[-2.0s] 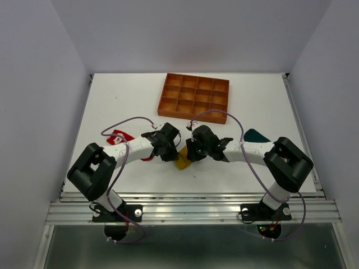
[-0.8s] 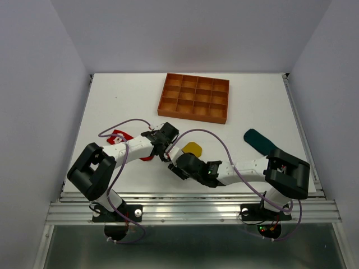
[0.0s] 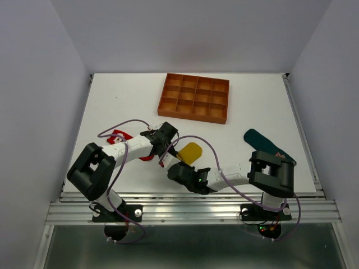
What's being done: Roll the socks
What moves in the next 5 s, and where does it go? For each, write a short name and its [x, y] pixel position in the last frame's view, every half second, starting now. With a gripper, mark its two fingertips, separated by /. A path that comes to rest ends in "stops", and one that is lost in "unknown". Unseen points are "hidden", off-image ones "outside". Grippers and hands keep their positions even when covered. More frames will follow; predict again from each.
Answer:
yellow sock: [188, 154] [189, 155] [192, 159] [194, 160] [196, 160] [196, 160] [193, 159] [190, 160] stops
robot's left gripper: [174, 160]/[175, 160] [167, 163]/[177, 158] [166, 161]/[176, 156] [174, 160]/[184, 156] [181, 161]/[189, 159] [188, 159]/[188, 159] [184, 158]/[184, 158] [180, 160]/[180, 160] stops
robot's right gripper: [179, 167]/[180, 166] [180, 166]/[182, 165] [185, 167]/[187, 167] [188, 167]/[189, 166] [189, 167]/[190, 167] [189, 167]/[190, 167] [185, 164]/[191, 161] [182, 170]/[188, 164] [175, 171]/[181, 165] [174, 169]/[181, 162] [174, 167]/[180, 161]

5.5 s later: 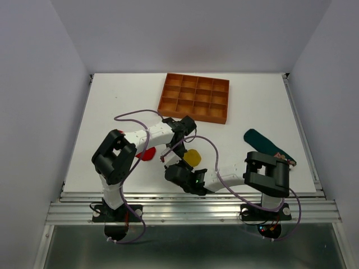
yellow sock: [190, 159] [189, 158] [188, 158] [191, 158] [193, 158] [194, 158] [196, 158] [197, 157] [197, 156] stops
robot's left gripper: [178, 160]/[178, 160] [175, 159]/[182, 157] [169, 144]/[178, 140] [171, 147]/[180, 144] [182, 152]/[190, 150] [184, 155]/[192, 154] [188, 155]/[191, 154] [191, 152]/[191, 152] stops
robot's right gripper: [175, 165]/[179, 161] [177, 165]/[179, 163] [180, 162]/[182, 161] [189, 160]/[191, 160] [191, 160]/[193, 160] [193, 159]/[194, 160] [193, 160]/[194, 161] [194, 157]/[199, 158] [189, 161]/[197, 157] stops

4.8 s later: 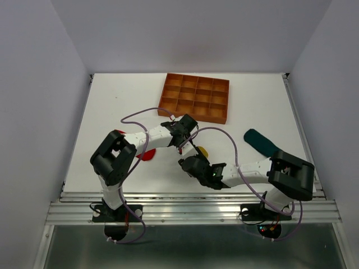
robot's left gripper: [191, 152]/[191, 152] [191, 152]/[191, 152] [179, 151]/[193, 146] [171, 150]/[188, 143] [176, 150]/[191, 145] [179, 152]/[191, 148] [184, 150]/[189, 148] [186, 148]/[189, 147] stops
robot's right gripper: [189, 163]/[197, 156] [192, 160]/[195, 158] [192, 160]/[195, 158] [191, 157]/[194, 156] [191, 155]/[193, 155] [190, 154]/[192, 154] [191, 154]/[192, 154] [190, 152]/[194, 153] [192, 151]/[201, 147] [188, 155]/[197, 147] [184, 156]/[193, 146]

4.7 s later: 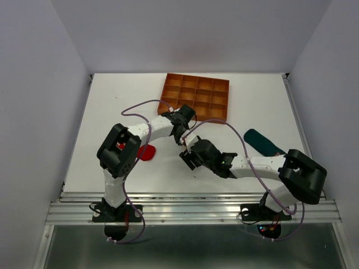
yellow sock: hidden hidden [191, 145] [192, 145] [192, 144] [192, 142] hidden [192, 137] [210, 122] hidden hidden
robot's left gripper: [186, 145]/[189, 144] [187, 145]/[190, 144] [187, 145]/[190, 144] [187, 144]/[190, 143] [188, 143]/[191, 142] [184, 139]/[193, 137] [169, 133]/[185, 128] [161, 135]/[176, 129] [158, 137]/[173, 131] [156, 136]/[171, 130] [155, 136]/[170, 130]
robot's right gripper: [185, 158]/[194, 148] [184, 155]/[193, 145] [186, 153]/[193, 144] [187, 151]/[193, 144] [190, 150]/[194, 145] [190, 148]/[191, 145] [191, 141]/[194, 139] [193, 141]/[195, 139] [211, 124]/[214, 123] [229, 102]/[232, 101] [223, 110]/[226, 109]

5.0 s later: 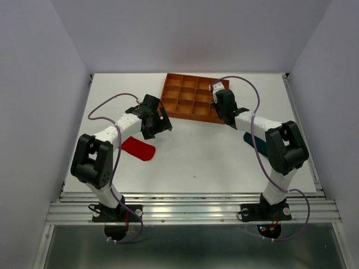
orange compartment tray: [194, 98] [194, 98] [194, 98] [192, 95] [188, 95] [192, 105] stops
robot's left gripper: [155, 136]/[170, 130] [152, 131]/[167, 123] [152, 104]/[164, 99] [156, 106]/[161, 105] [156, 107]/[156, 107] [159, 111]/[159, 111] [160, 117]/[160, 117] stops
robot's right gripper: [223, 110]/[226, 109] [218, 109]/[220, 108] [220, 106]/[222, 104] [228, 100]/[231, 98] [229, 98]/[232, 96] [230, 98]/[233, 97] [229, 106]/[232, 105] [230, 107]/[233, 105] [221, 113]/[224, 111] [216, 116]/[219, 114] [218, 118]/[220, 117]

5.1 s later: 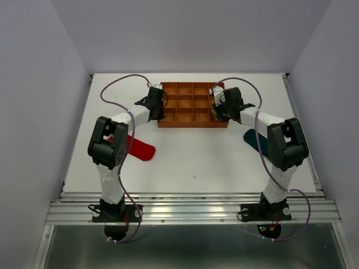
robot's right gripper: [217, 118]/[219, 117] [215, 118]/[217, 116] [214, 118]/[216, 116] [213, 119]/[219, 113] [212, 119]/[220, 113] [213, 117]/[221, 110] [212, 117]/[219, 111] [211, 117]/[219, 111] [212, 115]/[216, 112] [211, 115]/[213, 114] [210, 113]/[211, 112]

